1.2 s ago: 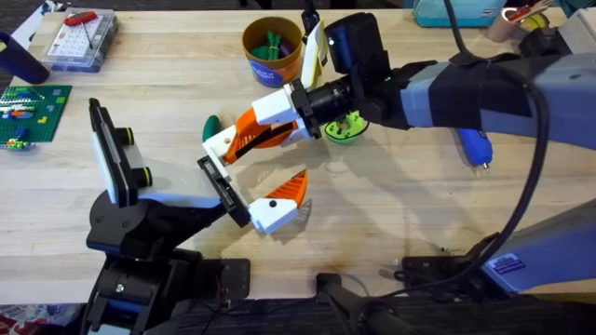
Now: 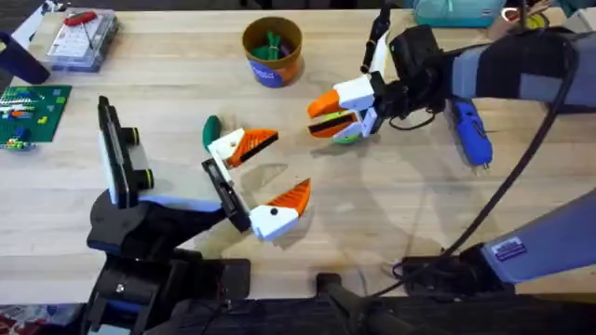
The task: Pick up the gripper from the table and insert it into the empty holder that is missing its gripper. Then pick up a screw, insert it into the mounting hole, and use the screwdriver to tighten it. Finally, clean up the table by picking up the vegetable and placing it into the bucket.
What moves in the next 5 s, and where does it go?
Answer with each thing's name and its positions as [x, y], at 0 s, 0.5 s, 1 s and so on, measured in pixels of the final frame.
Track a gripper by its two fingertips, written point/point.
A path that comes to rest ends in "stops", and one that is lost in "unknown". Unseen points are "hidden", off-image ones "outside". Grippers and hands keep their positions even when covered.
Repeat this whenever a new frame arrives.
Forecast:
robot's left gripper: [283, 142]/[313, 182] [292, 151]/[318, 198] stops
robot's right gripper: [315, 116]/[314, 129] [300, 134]/[299, 142] [296, 136]/[296, 144] [296, 133]/[296, 141] [303, 123]/[302, 131] [304, 125]/[303, 134] [302, 113]/[300, 120] [302, 130]/[302, 143] [285, 139]/[288, 152] [276, 139]/[279, 151] [277, 144]/[277, 144]

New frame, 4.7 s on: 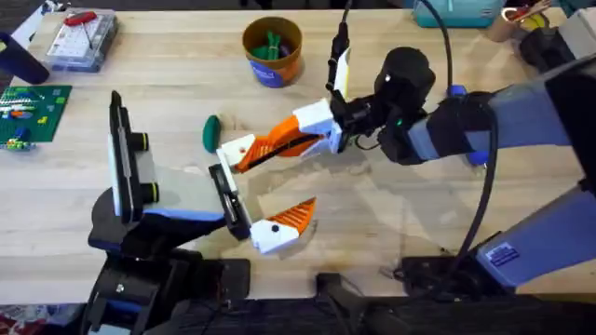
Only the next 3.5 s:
robot's right gripper: [277, 142]/[278, 148] [277, 144]/[277, 144] [276, 144]/[276, 144] [276, 145]/[276, 145] [273, 143]/[273, 143] [270, 135]/[274, 149] [269, 127]/[275, 152] [316, 70]/[321, 104]

